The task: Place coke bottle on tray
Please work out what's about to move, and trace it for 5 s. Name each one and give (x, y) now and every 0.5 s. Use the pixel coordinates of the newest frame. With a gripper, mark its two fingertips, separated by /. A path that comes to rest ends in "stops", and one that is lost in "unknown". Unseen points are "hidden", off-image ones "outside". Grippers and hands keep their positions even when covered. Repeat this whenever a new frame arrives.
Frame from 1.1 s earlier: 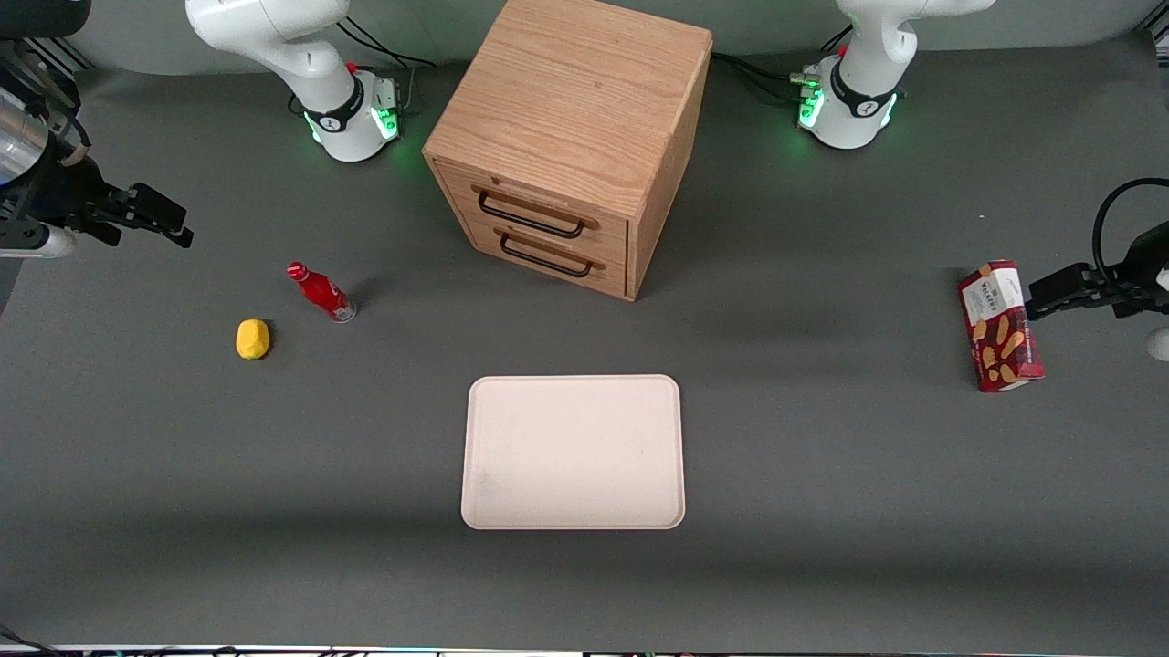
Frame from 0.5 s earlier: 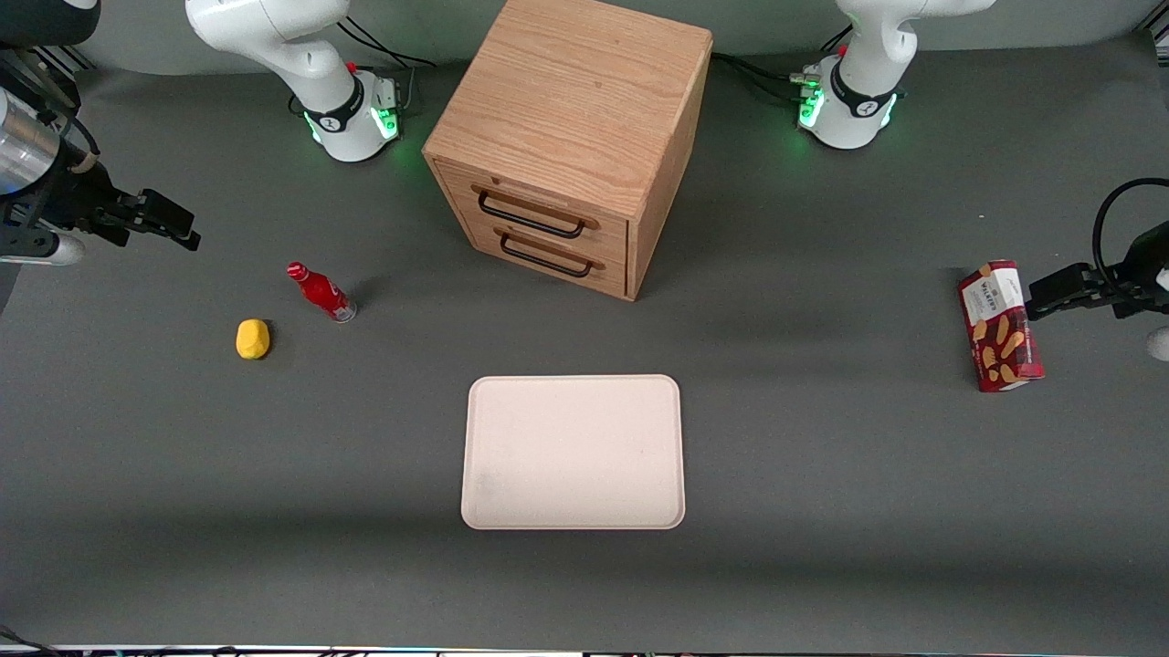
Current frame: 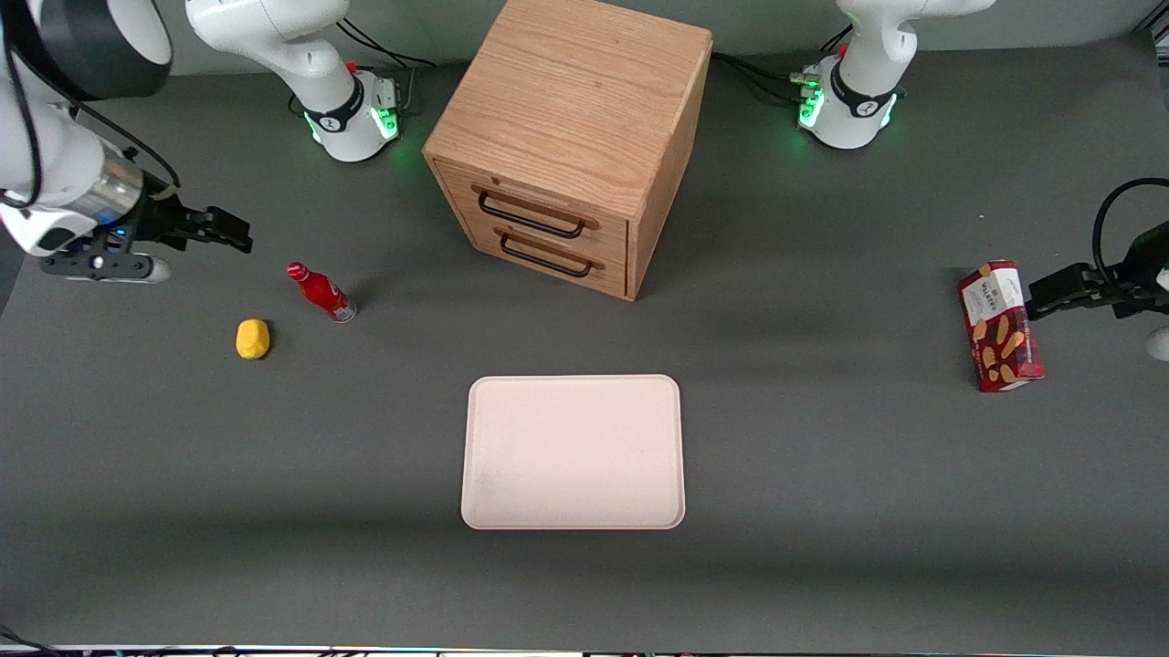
red coke bottle: (323, 294) (323, 294) (323, 294) (323, 294) (323, 294) (323, 294) (322, 297) (303, 307) (281, 328) (273, 358) (290, 396)
gripper: (188, 245)/(248, 247) (245, 256)/(298, 256) (271, 271)/(322, 270) (286, 280)/(335, 279) (285, 282)/(329, 280) (298, 284)/(316, 283) (297, 284)/(316, 283) (278, 294)/(298, 294) (224, 305)/(247, 304) (201, 340)/(228, 337) (243, 377)/(273, 371)

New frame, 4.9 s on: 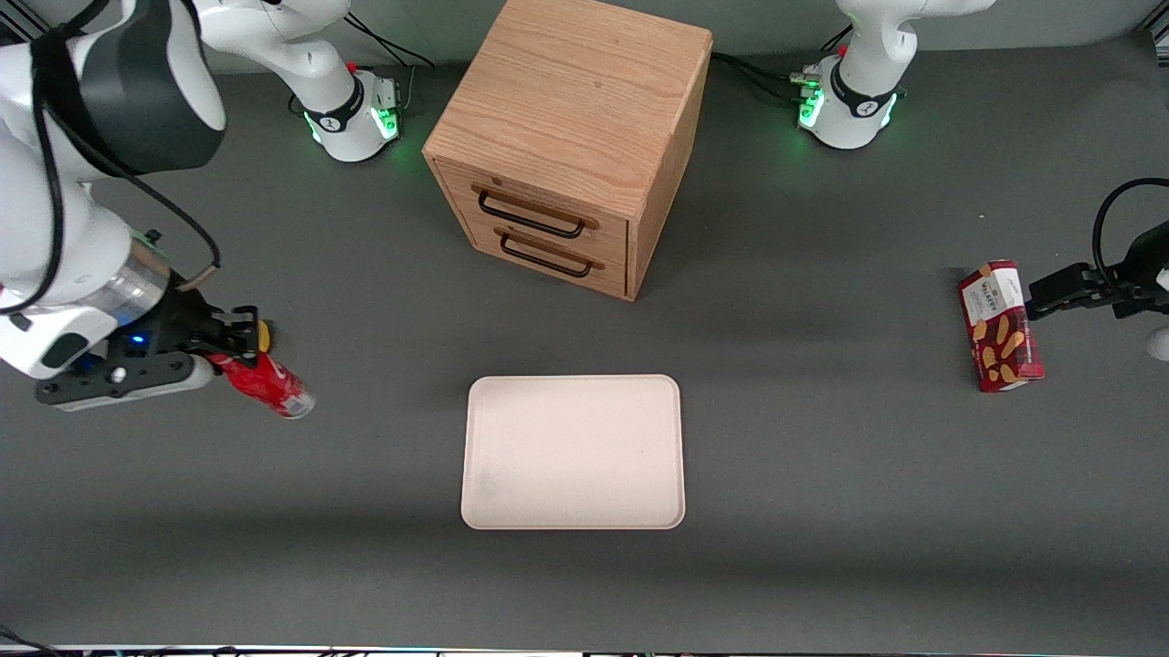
red coke bottle: (267, 381) (380, 451) (462, 473) (481, 477) (486, 478) stops
gripper: (223, 367)/(252, 362) (347, 441)/(374, 434) (429, 463)/(452, 455) (450, 470)/(472, 462) (460, 469)/(481, 462) (464, 472)/(484, 465) (450, 482)/(499, 466) (447, 484)/(501, 467) (376, 446)/(437, 434) (236, 338)/(300, 338) (172, 239)/(232, 242)

